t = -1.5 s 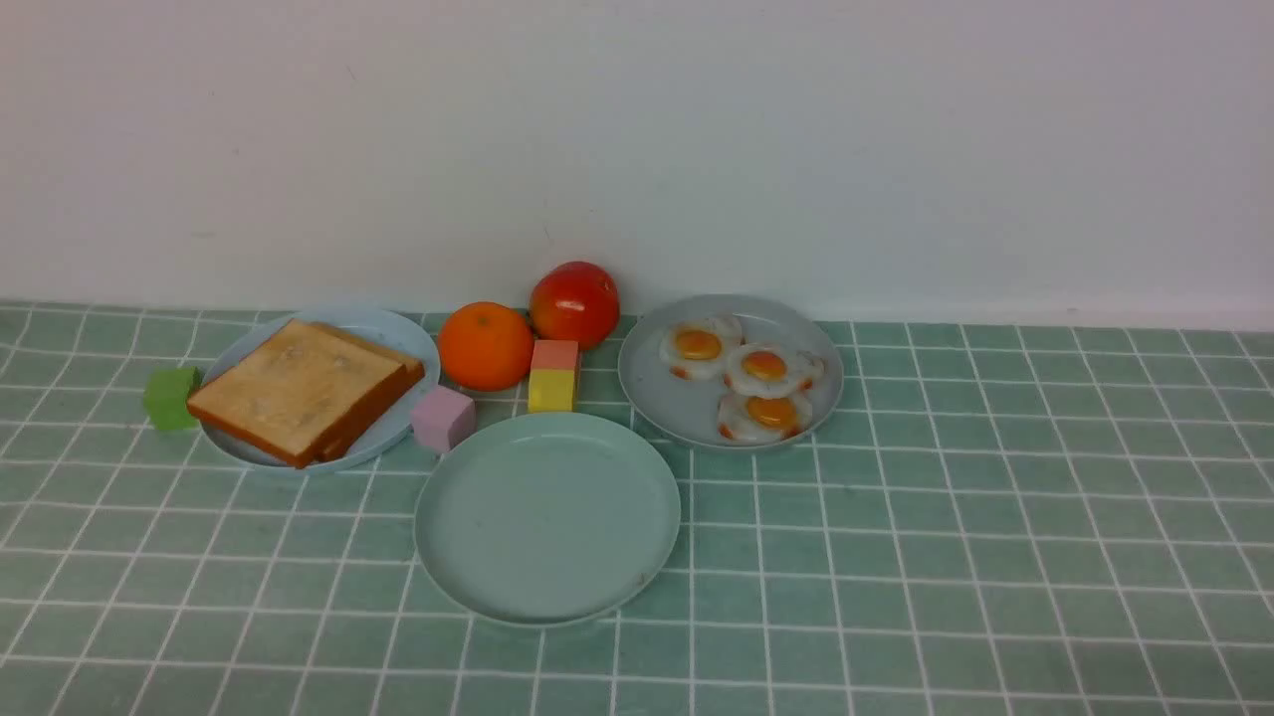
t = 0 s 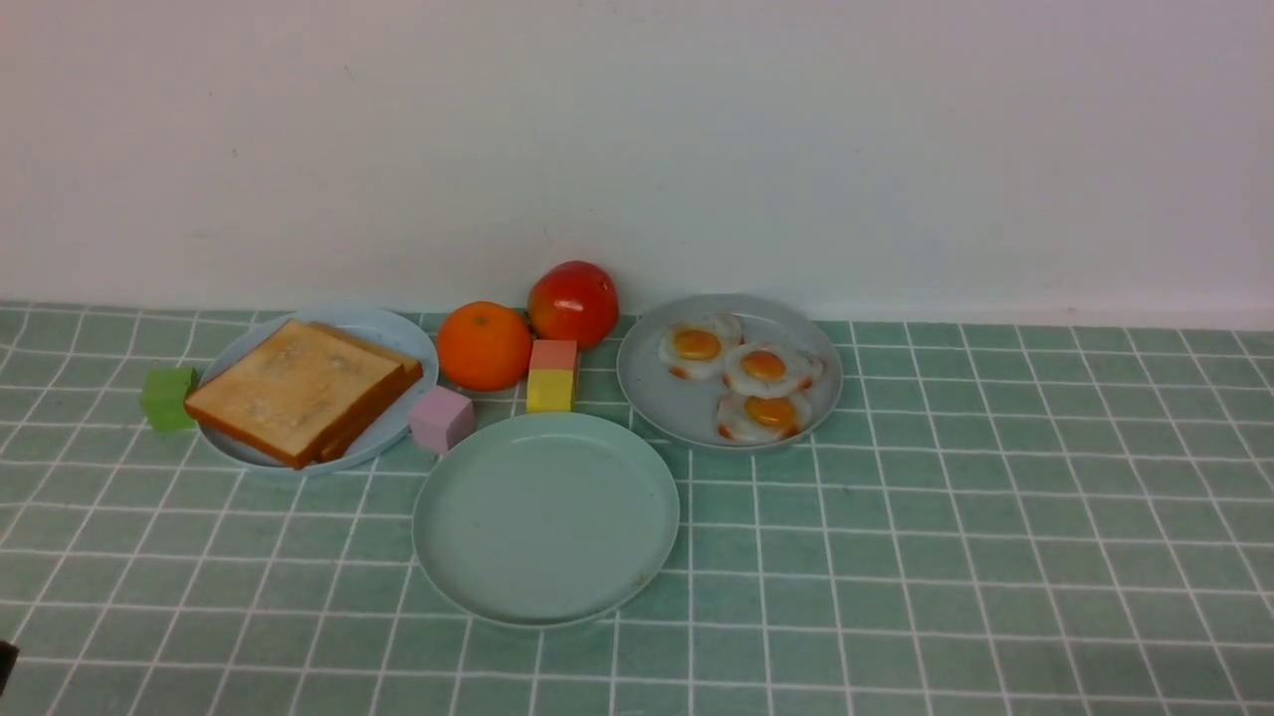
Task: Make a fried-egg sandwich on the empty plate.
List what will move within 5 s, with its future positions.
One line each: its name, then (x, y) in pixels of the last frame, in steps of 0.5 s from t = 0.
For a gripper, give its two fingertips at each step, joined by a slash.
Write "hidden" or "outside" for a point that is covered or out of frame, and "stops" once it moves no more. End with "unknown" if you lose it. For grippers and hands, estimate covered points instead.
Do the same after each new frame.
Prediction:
toast slice: (301, 384) (301, 384) (301, 384) (301, 384) (300, 385) (292, 372) (338, 389) (478, 480) (541, 522) stops
robot's left gripper: outside (66, 633)/(76, 632) (189, 512)/(197, 512) (298, 369)/(313, 372) (312, 382)/(359, 406) (330, 397)/(345, 405) (454, 364)/(457, 366) (581, 511)/(583, 513) (565, 476)/(617, 530) (354, 414)/(354, 414) (140, 558)/(140, 559)
robot's right gripper: outside outside outside outside outside outside outside outside (1236, 526)/outside (968, 396)/(985, 390) (770, 364)/(796, 342)

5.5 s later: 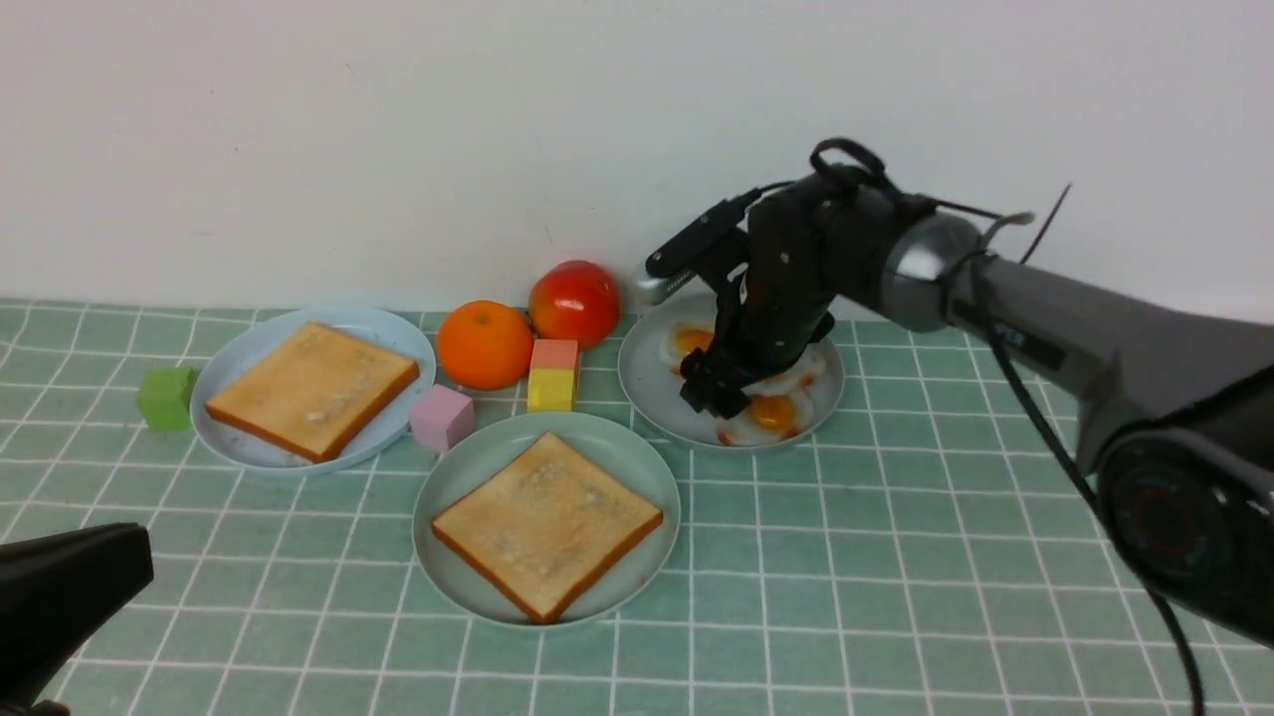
fried egg: (770, 370) (777, 367) (772, 347) (673, 382) (555, 478) (555, 490) (538, 535) stops
robot's left gripper: (135, 550)/(136, 550) (147, 563)/(147, 563) (140, 568)/(140, 568) (72, 587)/(73, 587) (59, 568)/(60, 568) (65, 563)/(65, 563) (82, 580)/(85, 580) (310, 522)/(310, 522) (318, 387)/(321, 387) (325, 407)/(372, 431) (347, 421)/(352, 423)
robot's right gripper: (710, 401)/(768, 349) (721, 387)/(762, 344) (739, 350)/(749, 338) (635, 309)/(644, 299) (527, 426)/(535, 416) (512, 446)/(527, 430) (466, 466)/(546, 384) (779, 339)/(784, 333) (1130, 513)/(1132, 512) (1233, 547)/(1237, 544) (1221, 584)/(1227, 578)

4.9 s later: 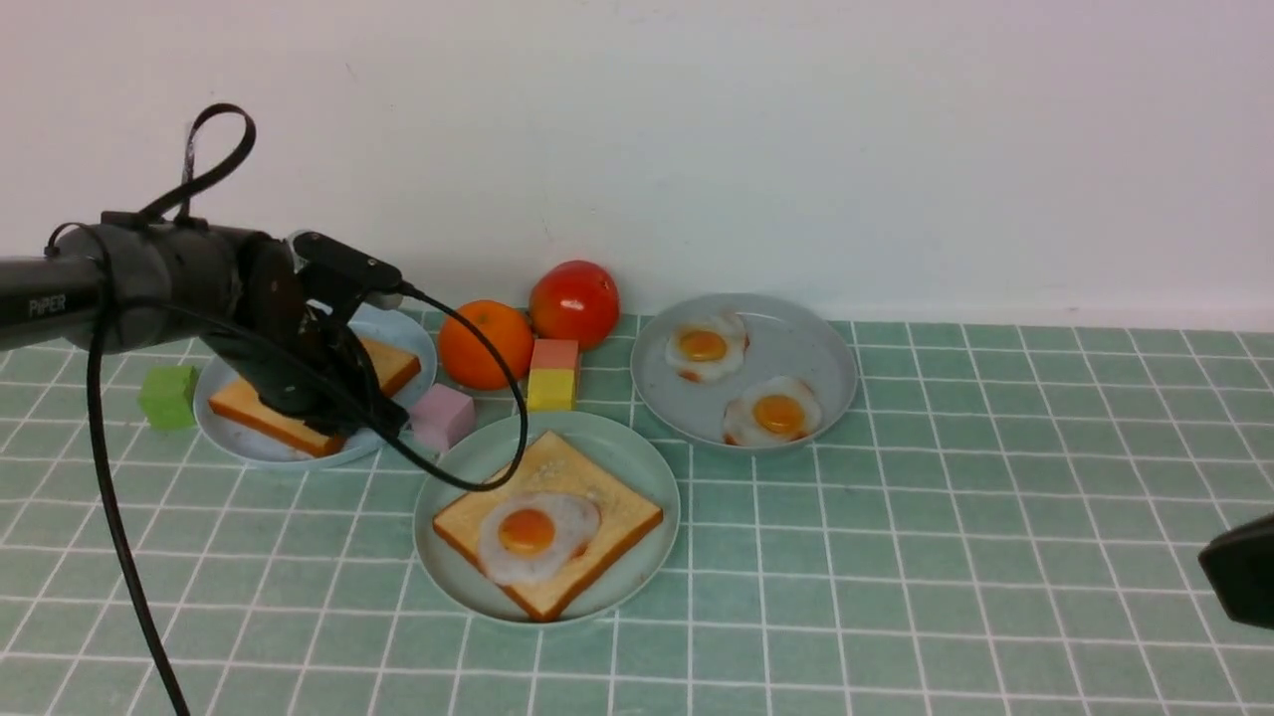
toast slice: (315, 388) (324, 344) (538, 499) stops
robot's left gripper: (341, 417)/(360, 427) (360, 355)/(364, 357) (563, 522)/(567, 525) (565, 528)/(583, 547) (517, 374)/(547, 389) (273, 634)/(273, 634) (197, 675)/(197, 675) (203, 685)/(204, 685) (203, 685)/(204, 685) (202, 685)/(205, 687) (205, 692)/(210, 695)
robot's right gripper: (1224, 575)/(1230, 570) outside outside outside outside outside outside outside outside outside outside

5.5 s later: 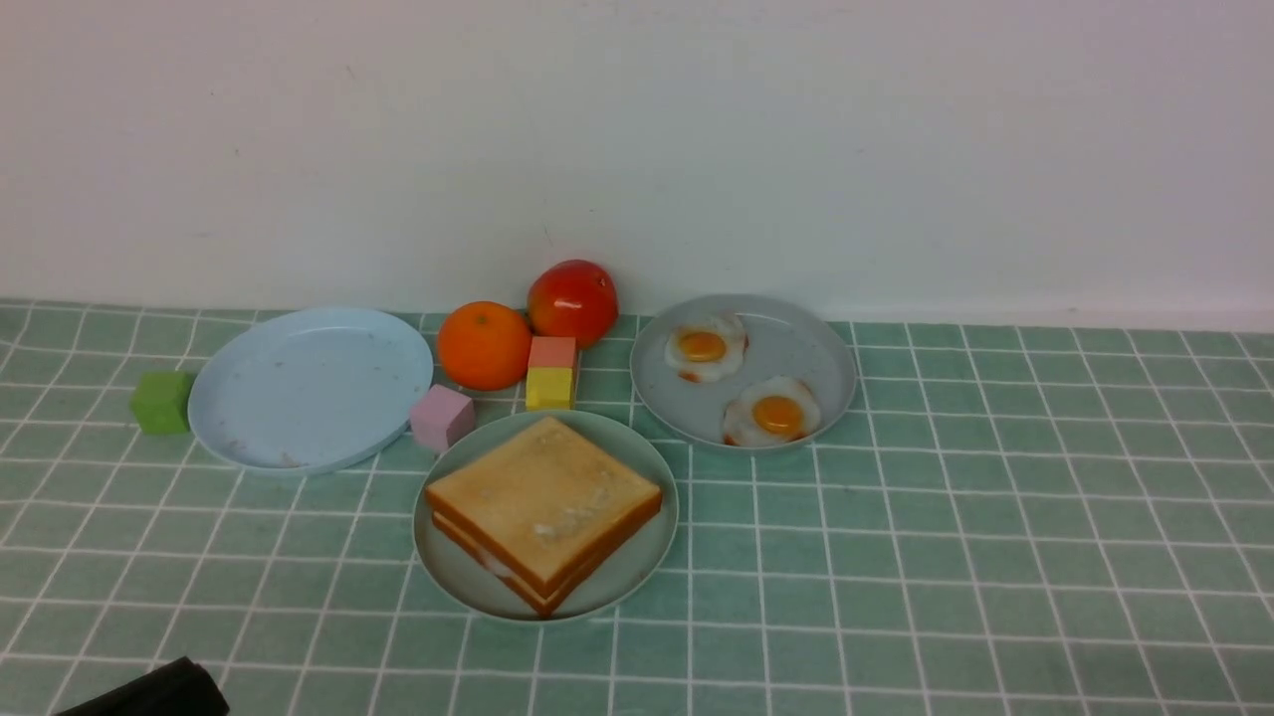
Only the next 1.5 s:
robot's left gripper: (204, 691)/(212, 697) outside outside outside

